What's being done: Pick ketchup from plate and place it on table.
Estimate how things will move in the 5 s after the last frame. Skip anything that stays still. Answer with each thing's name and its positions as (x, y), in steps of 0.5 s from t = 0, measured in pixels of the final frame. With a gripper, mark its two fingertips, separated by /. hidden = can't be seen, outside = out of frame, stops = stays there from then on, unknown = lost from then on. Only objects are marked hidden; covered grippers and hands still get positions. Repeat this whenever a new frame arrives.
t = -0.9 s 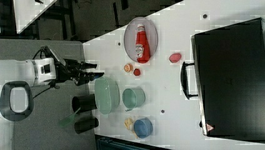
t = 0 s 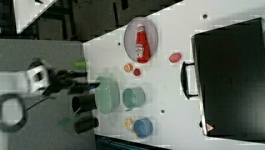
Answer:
red ketchup bottle: (142, 45) (142, 45) (142, 45) (142, 44) (142, 44) (141, 44) (140, 43) (135, 42) (119, 41) (114, 45) (131, 61)
black robot gripper: (87, 75)/(100, 84) (124, 74)/(129, 78) (136, 68)/(141, 70) (138, 60)/(146, 62) (141, 53)/(150, 54) (141, 50)/(151, 51) (140, 49)/(150, 51) (135, 49)/(145, 51) (119, 51)/(130, 52) (114, 58)/(126, 59) (130, 74)/(140, 75)

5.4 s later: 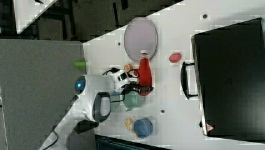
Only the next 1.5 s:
red ketchup bottle: (145, 75) (151, 76) (157, 78) (160, 78)
black robot gripper: (144, 89)/(153, 89) (141, 86)/(150, 84) (138, 83)/(148, 79) (136, 81)/(146, 76)

